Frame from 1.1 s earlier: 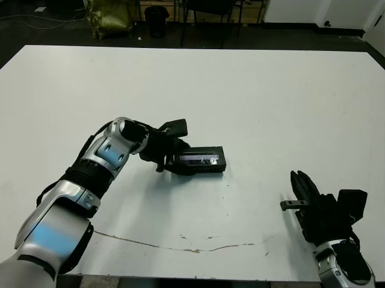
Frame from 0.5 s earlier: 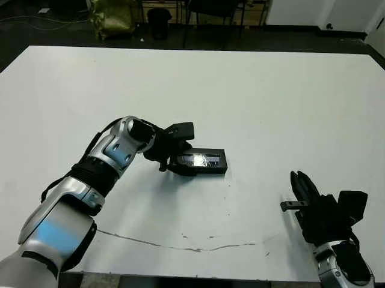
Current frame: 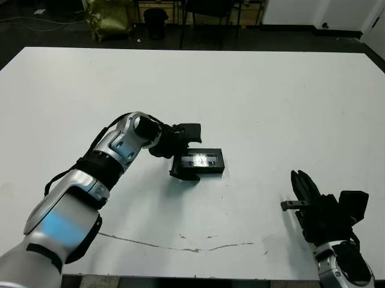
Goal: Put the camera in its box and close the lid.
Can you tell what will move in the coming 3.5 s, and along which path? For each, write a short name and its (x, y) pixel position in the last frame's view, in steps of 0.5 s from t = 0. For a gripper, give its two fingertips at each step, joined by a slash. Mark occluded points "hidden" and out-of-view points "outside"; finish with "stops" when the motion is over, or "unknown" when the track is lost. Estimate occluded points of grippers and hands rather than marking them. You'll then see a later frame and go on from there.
left gripper: (200, 179)/(197, 152) (192, 188)/(197, 149) (188, 155)/(188, 116) (183, 117)/(159, 91) (218, 137)/(206, 123) (214, 144)/(211, 141) (205, 155)/(203, 152) (203, 159)/(200, 157)

